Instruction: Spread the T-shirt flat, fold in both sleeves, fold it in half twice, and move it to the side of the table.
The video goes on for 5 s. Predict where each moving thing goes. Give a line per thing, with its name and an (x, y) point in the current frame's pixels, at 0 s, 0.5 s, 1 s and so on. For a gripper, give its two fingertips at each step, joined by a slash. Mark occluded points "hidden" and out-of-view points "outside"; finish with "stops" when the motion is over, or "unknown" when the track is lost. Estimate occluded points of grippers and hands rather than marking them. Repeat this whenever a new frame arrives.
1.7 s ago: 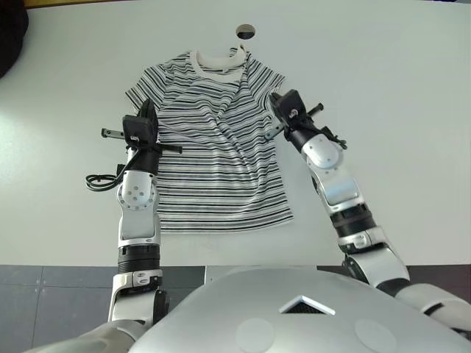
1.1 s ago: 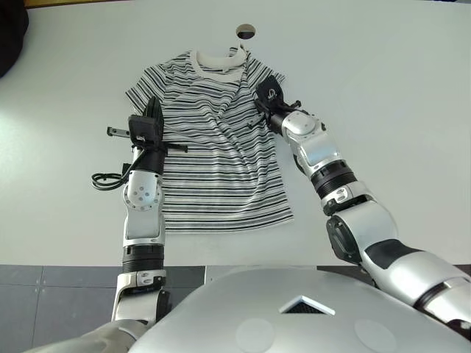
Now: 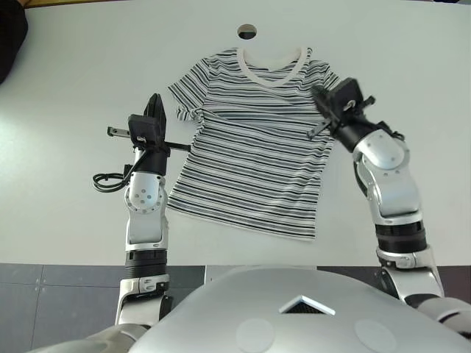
black and white striped T-shirt: (255, 141) (257, 143) (266, 153) (276, 164) (277, 167) stops
left gripper: (155, 93)/(158, 94) (158, 94)/(161, 94) (159, 94)/(162, 94) (163, 95)/(166, 96) (169, 100)/(177, 103) (175, 109)/(187, 113) (179, 110)/(192, 113) (181, 115)/(193, 119) (183, 118)/(192, 121) (185, 119)/(191, 122) (196, 117)/(198, 120)
right gripper: (311, 88)/(314, 86) (290, 172)/(291, 170) (294, 215)/(294, 212) (308, 205)/(308, 202) (301, 163)/(302, 160) (292, 149)/(294, 146) (291, 150)/(293, 146) (290, 148)/(292, 144) stops

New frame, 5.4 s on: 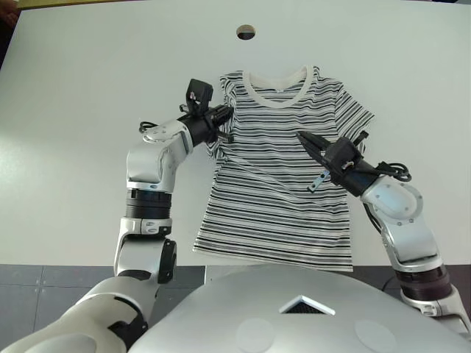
left gripper: (230, 107)/(233, 110) (242, 104)/(244, 106) (241, 111)/(254, 115) (243, 76)/(259, 86) (215, 68)/(220, 71) (200, 107)/(203, 109) (196, 103)/(199, 105) (180, 110)/(188, 121) (187, 196)/(186, 210) (205, 222)/(203, 237) (215, 223)/(212, 238)
right gripper: (297, 135)/(299, 132) (341, 112)/(344, 109) (362, 112)/(366, 109) (364, 117)/(369, 112) (363, 115)/(365, 113) (322, 98)/(324, 95) (300, 115)/(310, 107) (319, 147)/(333, 119) (347, 211)/(344, 186) (353, 216)/(348, 190) (360, 258)/(349, 232)

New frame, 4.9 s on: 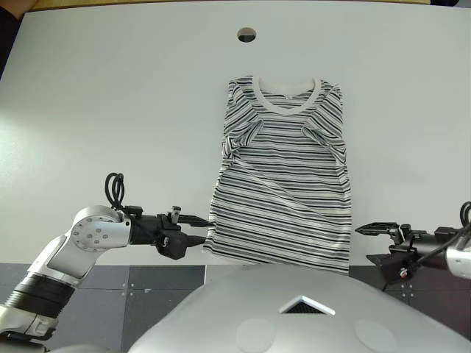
black and white striped T-shirt: (281, 176) (281, 176) (281, 176) (282, 181) (284, 163) (285, 146) (285, 138) (285, 133) stops
left gripper: (215, 224)/(211, 240) (218, 216)/(213, 232) (220, 224)/(218, 227) (215, 240)/(213, 243) (222, 199)/(222, 203) (230, 138)/(230, 142) (224, 107)/(226, 116) (216, 83)/(219, 100) (212, 80)/(214, 85) (254, 138)/(256, 140) (257, 149)/(258, 151)
right gripper: (366, 257)/(355, 230) (337, 265)/(327, 238) (325, 243)/(322, 239) (333, 249)/(331, 245) (340, 214)/(339, 208) (339, 160)/(339, 155) (348, 126)/(348, 120) (360, 98)/(358, 90) (334, 83)/(336, 80) (298, 123)/(299, 120) (337, 114)/(339, 111)

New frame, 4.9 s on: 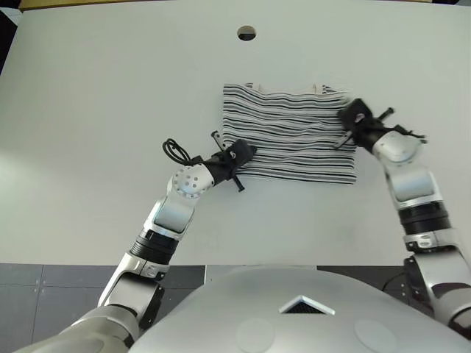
black and white striped T-shirt: (287, 135) (287, 135) (287, 136) (291, 147) (277, 157) (274, 159) (279, 160) (278, 161) (278, 161) stops
left gripper: (255, 147)/(256, 149) (267, 156)/(268, 158) (274, 160)/(275, 163) (253, 165)/(254, 167) (250, 143)/(251, 145) (258, 124)/(260, 127) (260, 117)/(261, 120) (231, 149)/(231, 160) (223, 177)/(222, 191) (229, 185)/(228, 198) (212, 182)/(209, 195)
right gripper: (338, 115)/(340, 113) (332, 110)/(334, 107) (329, 112)/(330, 109) (342, 145)/(342, 142) (314, 183)/(314, 180) (302, 187)/(302, 184) (313, 144)/(313, 139) (328, 186)/(323, 174) (328, 207)/(321, 192) (310, 207)/(302, 193) (304, 208)/(300, 203)

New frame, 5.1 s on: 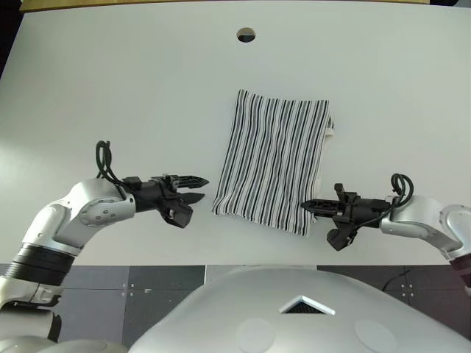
black and white striped T-shirt: (274, 163) (277, 163) (274, 179) (275, 158) (274, 143) (280, 139) (280, 139) (280, 138) (334, 138) (414, 147) (409, 146)
left gripper: (209, 182)/(205, 195) (240, 194)/(238, 197) (230, 227)/(228, 229) (231, 166)/(231, 170) (240, 131)/(241, 135) (225, 111)/(226, 114) (235, 91)/(237, 94) (213, 91)/(216, 93) (204, 89)/(207, 91) (199, 88)/(202, 90) (123, 109)/(127, 109)
right gripper: (303, 208)/(300, 204) (304, 207)/(301, 204) (322, 214)/(320, 210) (325, 169)/(324, 165) (316, 144)/(316, 140) (330, 101)/(329, 97) (291, 105)/(292, 102) (265, 110)/(267, 108) (306, 121)/(308, 119) (394, 140)/(395, 137) (449, 86)/(453, 85)

